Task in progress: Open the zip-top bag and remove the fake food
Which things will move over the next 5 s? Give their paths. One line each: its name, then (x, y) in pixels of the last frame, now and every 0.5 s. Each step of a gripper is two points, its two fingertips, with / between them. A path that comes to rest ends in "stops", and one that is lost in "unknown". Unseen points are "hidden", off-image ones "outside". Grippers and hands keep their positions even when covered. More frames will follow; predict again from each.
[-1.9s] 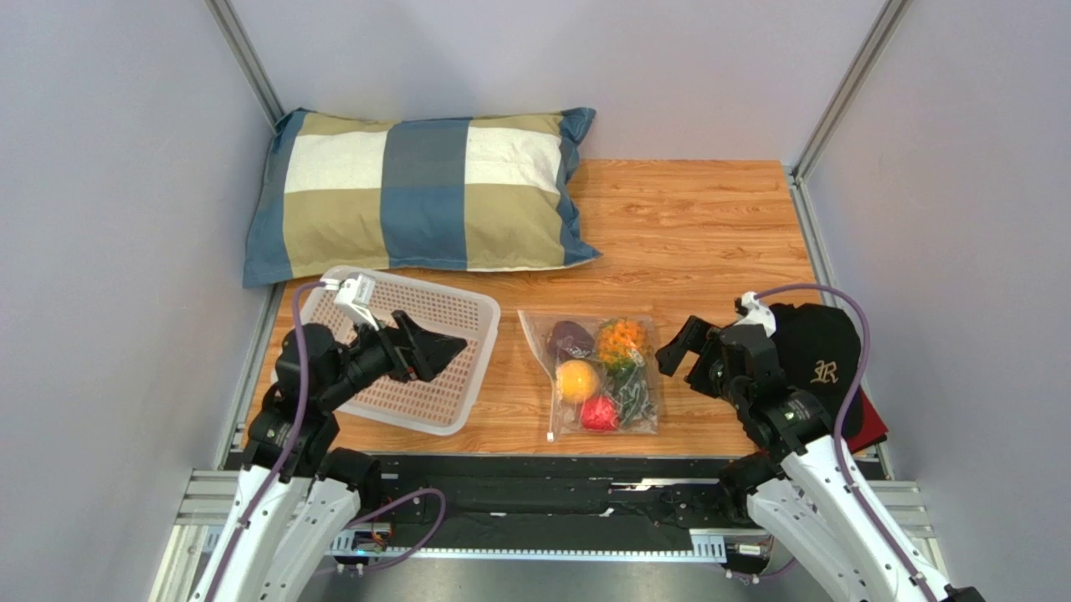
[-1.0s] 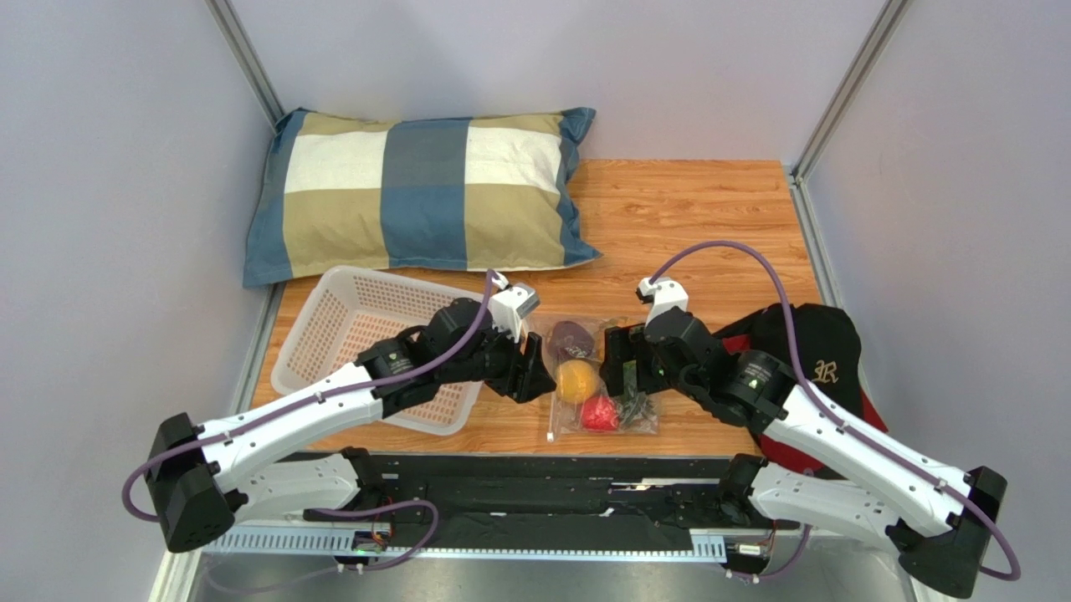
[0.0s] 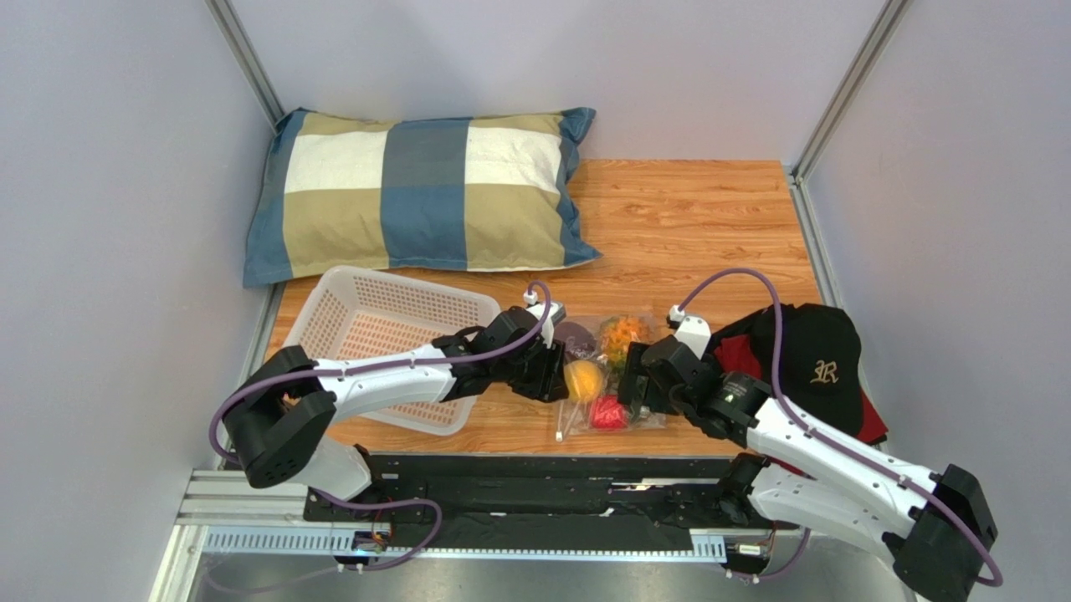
clear polka-dot zip-top bag: (604, 373) (604, 355) (604, 346) (599, 343) (599, 340) (604, 339) (610, 344) (613, 346) (613, 342) (608, 332) (603, 327)
dark purple fake fruit: (574, 341) (571, 335) (569, 326) (569, 326) (569, 326) (574, 331) (578, 334) (579, 334) (579, 332) (579, 323) (580, 320)
yellow-orange fake peach: (582, 381) (589, 366) (597, 355) (597, 353) (599, 353) (605, 355) (611, 356) (613, 356) (613, 353) (610, 346) (608, 343)
red fake fruit: (607, 413) (629, 385) (636, 370) (636, 368) (637, 367) (645, 364) (651, 362) (653, 361) (653, 357) (647, 351) (643, 348)
small fake pineapple: (627, 361) (629, 326) (626, 313) stops
robot's left gripper: (553, 389)/(568, 394) (563, 391)/(563, 391) (568, 350)/(568, 350) (584, 408)/(585, 410) (584, 403)/(585, 407) (600, 413)/(600, 413) (611, 387)/(611, 387) (588, 389)/(604, 421) (580, 389)/(592, 429) (609, 367)/(613, 412) (617, 349)/(617, 383)
robot's right gripper: (622, 387)/(670, 394) (637, 355)/(681, 368) (627, 336)/(679, 340) (648, 371)/(697, 382) (650, 368)/(697, 379) (652, 368)/(697, 379) (662, 361)/(706, 371) (640, 388)/(684, 404) (624, 402)/(646, 412) (621, 371)/(622, 371) (621, 367)/(621, 367)

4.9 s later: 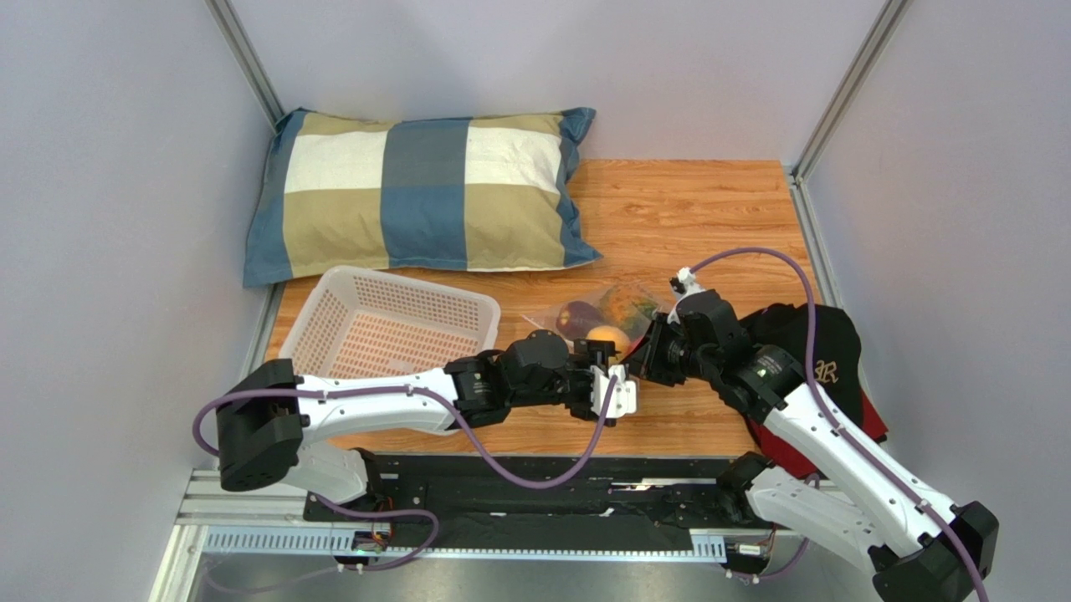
clear polka-dot zip-top bag: (602, 326) (608, 330) (611, 331) (611, 333) (605, 343) (598, 356) (584, 367) (578, 370) (575, 373) (576, 378) (580, 384)
dark purple fake fruit: (579, 319) (587, 321) hidden hidden hidden (554, 375) (544, 382) (538, 385) (541, 388) (537, 390) (529, 391)
yellow-orange fake peach: (607, 343) (613, 344) (606, 346) (593, 351) (586, 363) (587, 374) (581, 376) (577, 376) (578, 376) (575, 379) (569, 384)
red fake fruit: (643, 348) hidden (634, 350) (629, 339) (624, 337) (623, 354) (617, 360) (614, 363) hidden hidden (620, 382)
small fake pineapple: (631, 311) (632, 320) hidden hidden hidden hidden hidden hidden hidden hidden (588, 406)
robot's left gripper: (619, 354)/(620, 394) (621, 354)/(621, 387) (618, 356)/(618, 356) (587, 341)/(587, 341) (587, 348)/(587, 348) (589, 353)/(589, 353) (574, 334)/(580, 351) (582, 327)/(585, 336) (579, 336)/(579, 336) (583, 348)/(583, 348) (578, 346)/(578, 346)
robot's right gripper: (622, 365)/(622, 365) (620, 364)/(620, 364) (616, 355)/(626, 359) (632, 336)/(669, 343) (618, 343)/(642, 329) (591, 355)/(613, 321) (597, 323)/(597, 323) (593, 332)/(594, 332) (595, 347)/(612, 322) (578, 359)/(587, 322) (574, 352)/(574, 348)

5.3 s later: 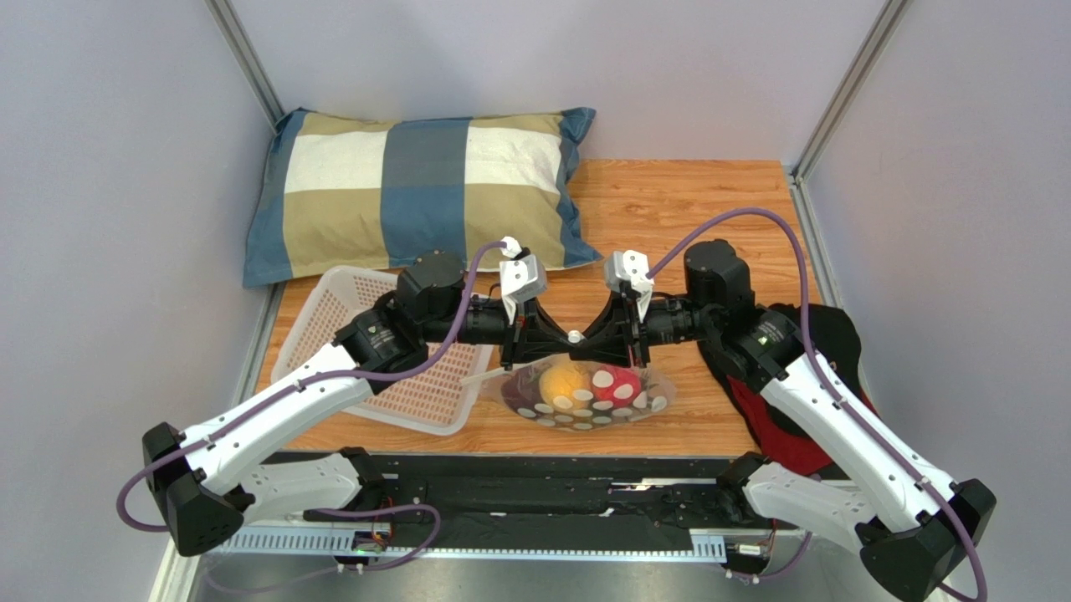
clear polka-dot zip-top bag: (579, 388) (574, 390) (574, 390) (573, 390) (573, 389) (575, 383) (582, 363) (581, 369) stops
yellow-orange fake peach: (566, 386) (561, 385) (561, 383) (561, 383) (562, 381) (564, 374) (576, 358) (582, 367) stops
red fake fruit: (616, 386) (611, 391) (611, 391) (613, 392) (615, 391) (616, 382) (625, 356) (632, 363) (627, 372) stops
robot's left gripper: (574, 343)/(575, 345) (574, 341)/(574, 341) (574, 325)/(576, 342) (581, 335)/(581, 338) (583, 335)/(583, 335) (573, 330)/(573, 330) (502, 367)/(502, 367) (495, 404)/(495, 404) (551, 317)/(558, 330) (579, 325)/(582, 333) (575, 314)/(578, 322)
robot's right gripper: (572, 352)/(572, 346) (572, 360)/(572, 359) (572, 356)/(572, 355) (572, 358)/(572, 358) (574, 367)/(579, 344) (579, 333)/(579, 333) (609, 314)/(610, 314) (613, 310)/(614, 310) (603, 333)/(603, 332) stops

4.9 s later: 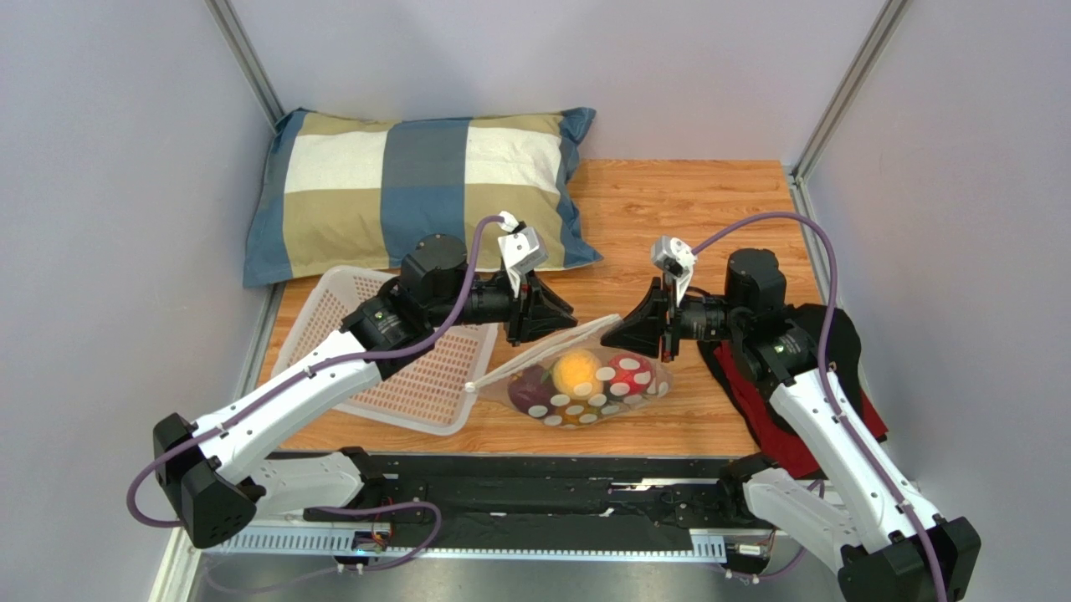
clear polka-dot zip-top bag: (577, 375) (577, 375) (584, 356) (579, 338) (582, 343) (621, 341) (603, 363) (609, 366) (613, 382) (623, 394) (630, 390)
dark purple fake fruit: (530, 390) (530, 390) (556, 392) (564, 372) (574, 379) (622, 381) (608, 394) (604, 393) (591, 397) (588, 399) (601, 397)
yellow-orange fake peach: (576, 371) (576, 371) (586, 357) (587, 334) (589, 338) (624, 336) (589, 354) (594, 358) hidden hidden (611, 370)
red fake fruit: (627, 376) (627, 376) (621, 336) (601, 305) (599, 309) (642, 308) (600, 316) (605, 319) hidden hidden hidden
small fake pineapple: (586, 406) (586, 406) (587, 378) (579, 352) (584, 356) (622, 355) hidden hidden (638, 402) (642, 410) (656, 411)
robot's left gripper: (574, 312)/(578, 321) (579, 328)/(581, 335) (586, 341)/(586, 341) (586, 302)/(586, 302) (587, 299)/(587, 299) (595, 297)/(595, 297) (580, 330)/(580, 330) (585, 345)/(598, 356) (580, 340)/(607, 363) (595, 348)/(621, 368) (605, 339)/(605, 339)
robot's right gripper: (602, 337)/(602, 337) (601, 337)/(601, 337) (600, 300)/(607, 290) (616, 300)/(661, 303) (593, 332)/(608, 332) (655, 330)/(656, 330) (620, 346)/(620, 346) (613, 345)/(614, 345) (605, 347)/(605, 347) (606, 363)/(606, 363) (626, 357)/(626, 357)

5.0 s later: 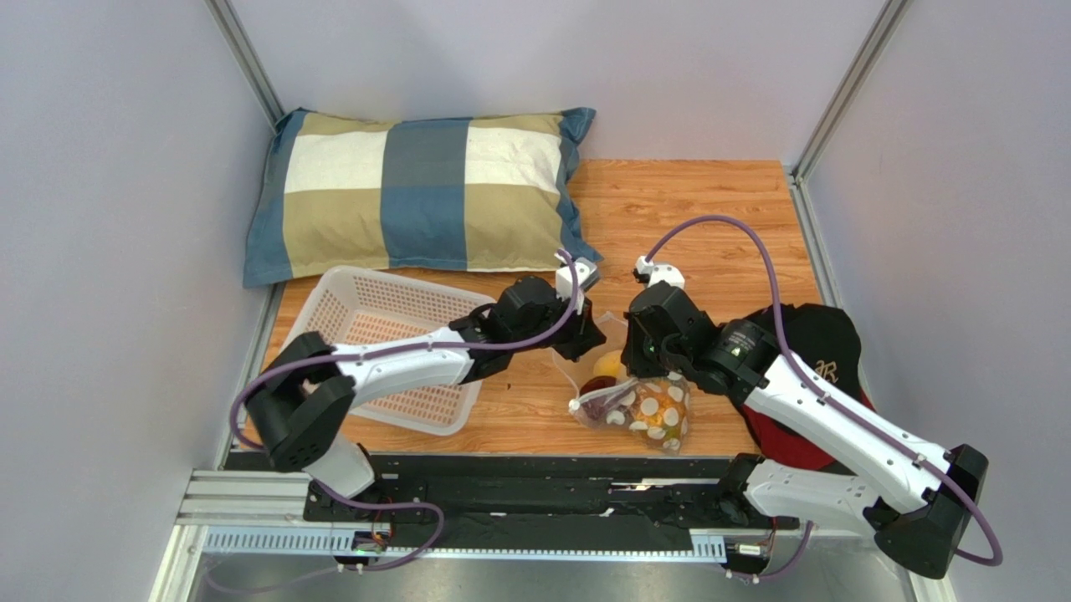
clear polka-dot zip-top bag: (629, 390) (636, 393) (643, 396) (656, 397) (644, 383) (636, 383) (636, 384) (634, 387) (633, 389) (631, 393) (631, 398)
dark purple fake fruit: (601, 396) (611, 411) (619, 414) (624, 409) (607, 378) (501, 346) (440, 364) stops
small fake pineapple: (656, 411) (661, 411) (667, 410) (681, 406) (673, 401) (673, 400) (673, 400) (673, 400) (673, 400) (673, 401) (658, 414)
robot's left gripper: (606, 339)/(606, 339) (598, 377)/(608, 390) (605, 397)/(616, 426) (628, 397)/(639, 420) (600, 369)/(618, 395) (470, 325)/(504, 334) (423, 358)/(458, 353) (425, 352)/(469, 347) (532, 350)/(534, 352) (604, 373)/(605, 375) (598, 360)/(615, 371)

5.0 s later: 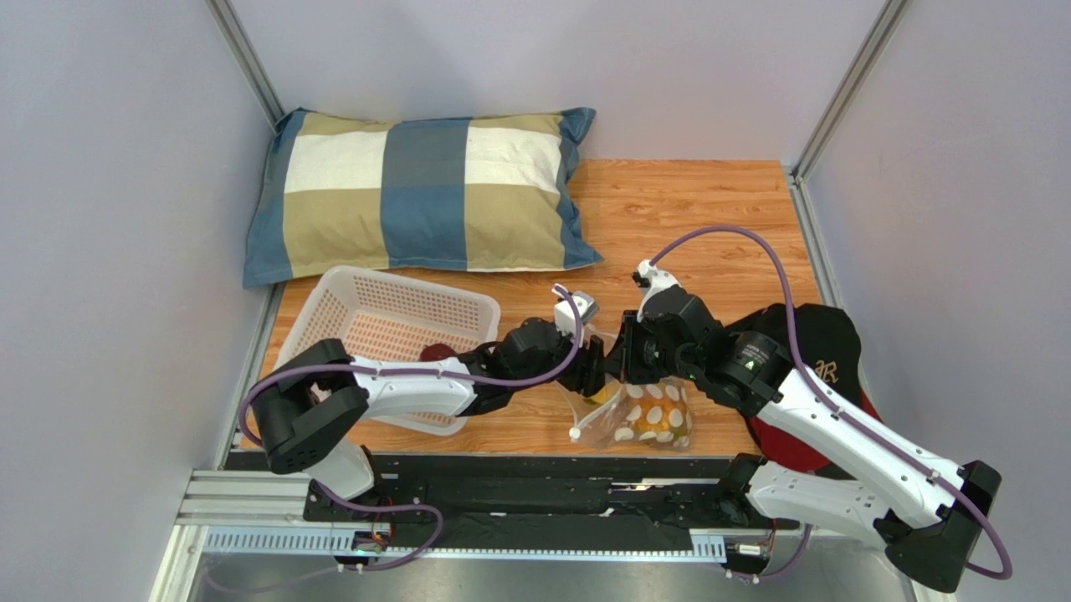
yellow-orange fake peach: (602, 388) hidden hidden (596, 353) hidden (407, 365) hidden (405, 350) stops
red fake fruit: hidden hidden hidden (649, 355) (649, 355) hidden hidden (607, 355) (612, 355) (614, 358) (602, 363)
robot's left gripper: (596, 358)/(616, 372) (593, 367)/(625, 390) (601, 365)/(625, 383) (560, 351)/(584, 373) (395, 345)/(427, 330) (383, 376)/(421, 351) (482, 333)/(490, 334) (590, 368)/(590, 368) (608, 393)/(610, 394) (603, 395)/(618, 406) (610, 407)/(629, 419)
robot's right gripper: (604, 365)/(604, 365) (617, 383)/(617, 383) (628, 379)/(629, 379) (643, 371)/(643, 371) (640, 369)/(641, 369) (629, 374)/(629, 374) (616, 371)/(616, 371) (597, 370)/(597, 370) (622, 355)/(662, 362) (681, 399)/(682, 400) (654, 393)/(655, 393)

